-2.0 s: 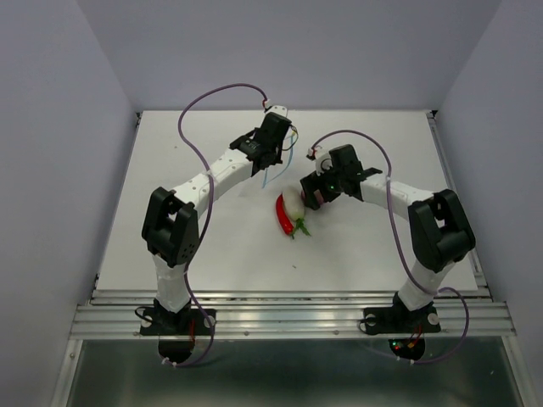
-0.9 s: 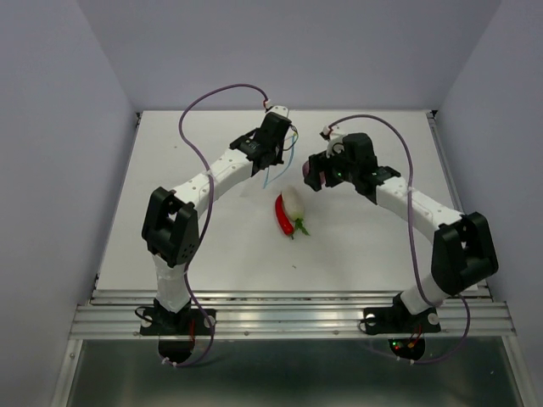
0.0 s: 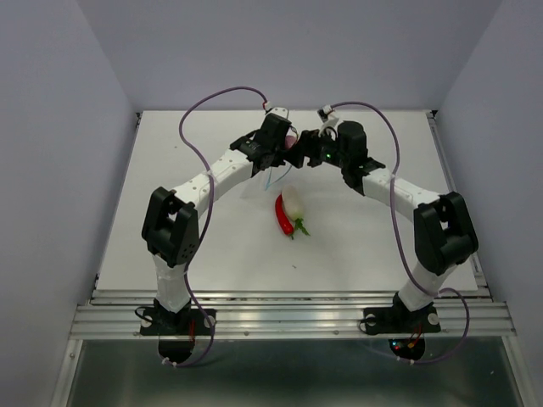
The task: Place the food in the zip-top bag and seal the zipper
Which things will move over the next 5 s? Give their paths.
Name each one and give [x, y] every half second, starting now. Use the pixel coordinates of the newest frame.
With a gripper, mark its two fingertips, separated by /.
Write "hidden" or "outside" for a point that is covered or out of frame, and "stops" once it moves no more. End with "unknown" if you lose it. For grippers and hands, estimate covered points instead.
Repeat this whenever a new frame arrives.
purple onion: [292, 146] [291, 152] [287, 165] [273, 171] [268, 173] [262, 173] stops
white radish with green leaves: [294, 208] [294, 208] [294, 208] [294, 208] [294, 208] [294, 208] [294, 208] [294, 206] [294, 202] [298, 184] [281, 164]
robot's left gripper: [275, 158]/[275, 158] [274, 158]/[274, 158] [273, 157]/[273, 157] [271, 156]/[271, 156] [269, 155]/[269, 155] [261, 154]/[261, 154] stops
robot's right gripper: [281, 155]/[296, 150] [282, 161]/[298, 157] [275, 172]/[293, 166] [275, 169]/[297, 162] [282, 168]/[305, 161] [298, 213]/[322, 208] [286, 207]/[311, 202] [288, 206]/[304, 203] [289, 204]/[304, 201] [293, 187]/[308, 185] [276, 164]/[291, 162]

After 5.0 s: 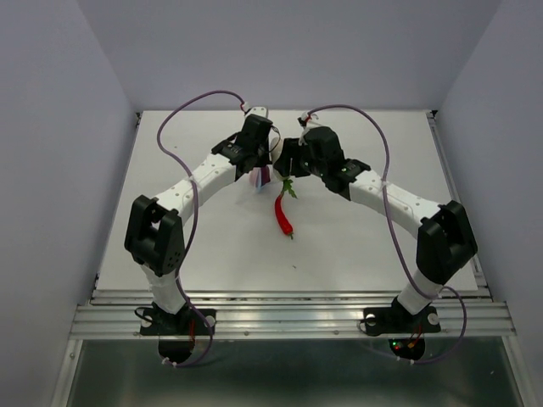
clear zip-top bag: [263, 168] [260, 172] [262, 175] [262, 175] [266, 175] [268, 182] stops
purple onion: [260, 176] [258, 179] [254, 176] [257, 176] [260, 178] [260, 189] stops
white radish with green leaves: [281, 164] [278, 165] [281, 183] [277, 176] [282, 174] [283, 178] [282, 180] [282, 182] [282, 182] [282, 181] [279, 178]
robot's left gripper: [262, 158]/[262, 158] [263, 159]/[263, 159] [264, 159]/[264, 159] [268, 162]/[268, 162] [273, 164]/[273, 164] [272, 167]/[272, 167] [274, 166]/[274, 166] stops
robot's right gripper: [276, 163]/[291, 162] [272, 165]/[286, 164] [273, 186]/[287, 184] [268, 176]/[282, 175] [271, 167]/[291, 169] [272, 175]/[298, 175] [286, 188]/[312, 183] [298, 193]/[309, 190] [300, 195]/[311, 191] [302, 193]/[306, 191] [288, 188]/[288, 188]

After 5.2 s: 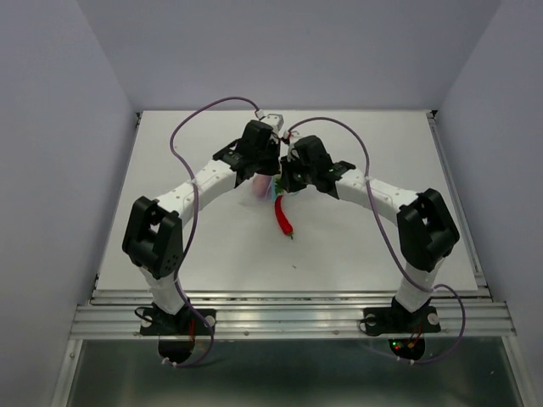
clear zip-top bag: [270, 180] [269, 178] [264, 176] [253, 169] [249, 165] [249, 166] [250, 168] [254, 172] [259, 178] [263, 181] [267, 181]
purple onion: [262, 186] [263, 184] [256, 182] [244, 177] [242, 176] [240, 177] [239, 178] [243, 182] [247, 185] [251, 187] [255, 187]
white radish with green leaves: [277, 176] [277, 176] [277, 174] [261, 166] [256, 163] [256, 164] [256, 166] [261, 171] [269, 176] [273, 177] [278, 178]
red chili pepper: [282, 216] [282, 216] [282, 216] [282, 216] [282, 216] [281, 216] [278, 211] [271, 195] [269, 186] [270, 177] [273, 174]
robot's left gripper: [279, 167]/[279, 167] [278, 165]/[278, 165] [269, 162]/[269, 162] [242, 152]/[242, 152] [242, 152]/[242, 152] [243, 153]/[243, 153] [244, 155]/[244, 155] [251, 159]/[251, 159] [261, 168]/[261, 168] [265, 167]/[265, 167] [272, 170]/[272, 170]
robot's right gripper: [279, 185]/[279, 185] [273, 187]/[281, 184] [284, 177]/[309, 168] [283, 219]/[305, 209] [278, 233]/[300, 220] [285, 231]/[293, 226] [280, 226]/[288, 222] [277, 216]/[285, 211] [276, 204]/[284, 201] [268, 194]/[276, 192] [268, 186]/[276, 186]

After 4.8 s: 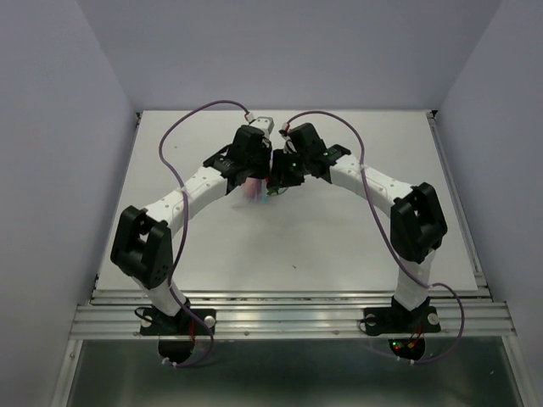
clear zip-top bag: [266, 181] [268, 181] [274, 178] [276, 179] [278, 187] [283, 192] [285, 195] [284, 197] [285, 199] [288, 204] [293, 205]
purple onion: [254, 187] [257, 188] [264, 184] [264, 185] [267, 187] [274, 189] [276, 193] [276, 195] [276, 196] [279, 201] [286, 203]
white radish with green leaves: [277, 177] [280, 179] [285, 176] [285, 178] [287, 191] [291, 198] [290, 201] [289, 202] [291, 204] [294, 212] [299, 211]
red chili pepper: [272, 173] [274, 175] [276, 176] [277, 176] [277, 183] [281, 189] [281, 192] [282, 193] [282, 194] [288, 200] [290, 201]
robot's left gripper: [269, 169]/[269, 169] [272, 168]/[272, 168] [275, 163]/[275, 163] [277, 166]/[277, 166] [280, 172]/[280, 172] [283, 177]/[283, 177] [284, 180]/[284, 180] [285, 182]/[285, 182] [285, 182]/[285, 182] [292, 188]/[292, 188] [293, 188]/[293, 188]
robot's right gripper: [267, 186]/[275, 186] [268, 184]/[281, 185] [271, 176]/[290, 178] [297, 156]/[320, 159] [321, 178]/[338, 152] [319, 190]/[327, 163] [319, 199]/[322, 183] [316, 195]/[317, 185] [316, 200]/[317, 191] [316, 205]/[317, 188] [318, 211]/[323, 185]

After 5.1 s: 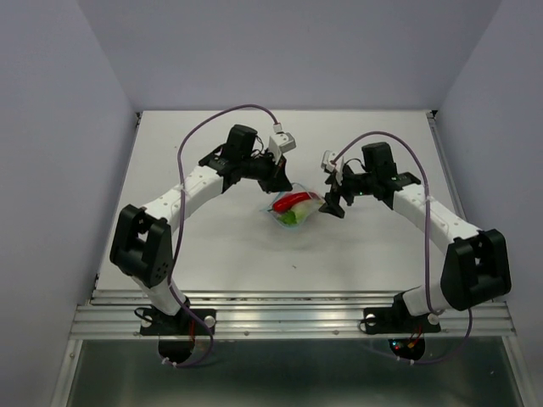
clear zip-top bag: [294, 205] [300, 191] [297, 187] [295, 194] [294, 195] [294, 192] [299, 198] [300, 205] [300, 207] [298, 206] [295, 207]
purple onion: [287, 203] [294, 190] [292, 187] [290, 195] [290, 196] [291, 195] [296, 203] [298, 209] [299, 215] [296, 220] [294, 221]
white radish with green leaves: [300, 211] [303, 199] [302, 192] [301, 201] [300, 200] [300, 193] [304, 198] [305, 205] stops
red chili pepper: [290, 201] [294, 188] [290, 185] [289, 193] [287, 193] [286, 190] [290, 199] [292, 207] stops
robot's left gripper: [293, 188]/[293, 188] [295, 173]/[295, 173] [287, 170]/[287, 170] [286, 177]/[286, 177] [287, 179]/[287, 179] [287, 181]/[287, 181] [278, 171]/[290, 180] [299, 161]/[315, 178] [298, 164]/[316, 180] [310, 173]/[318, 180] [315, 177]/[315, 177]
robot's right gripper: [318, 209]/[324, 183] [351, 127]/[383, 111] [331, 165]/[345, 136] [333, 198]/[333, 165] [326, 199]/[323, 170] [313, 177]/[313, 174] [311, 177]/[311, 177] [309, 182]/[309, 182] stops

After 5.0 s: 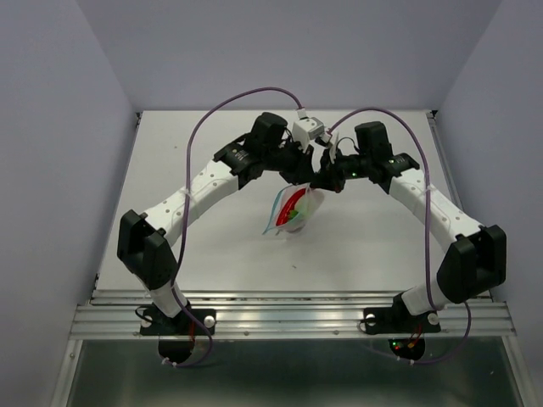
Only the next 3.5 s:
clear zip-top bag: [295, 207] [294, 208] [292, 209] [301, 199] [303, 189] [306, 186] [313, 179] [323, 164]
purple onion: [294, 221] [292, 224] [289, 224] [300, 214] [300, 208] [300, 206] [308, 196] [323, 178]
white radish with green leaves: [305, 205] [304, 206] [301, 207] [309, 196] [312, 188] [313, 186] [320, 177] [331, 162]
red chili pepper: [288, 206] [287, 208] [284, 208] [293, 201] [294, 192] [296, 190] [303, 182] [315, 170]
robot's left gripper: [315, 177]/[315, 177] [311, 177]/[312, 178] [305, 177]/[306, 178] [295, 190]/[296, 191] [283, 193]/[285, 193] [272, 204]/[274, 204] [275, 200]/[283, 203] [259, 191]/[285, 195]
robot's right gripper: [308, 185]/[308, 185] [308, 185]/[308, 185] [306, 182]/[306, 182] [319, 166]/[319, 166] [323, 162]/[323, 162] [329, 160]/[329, 160] [333, 153]/[333, 153] [335, 150]/[348, 147]

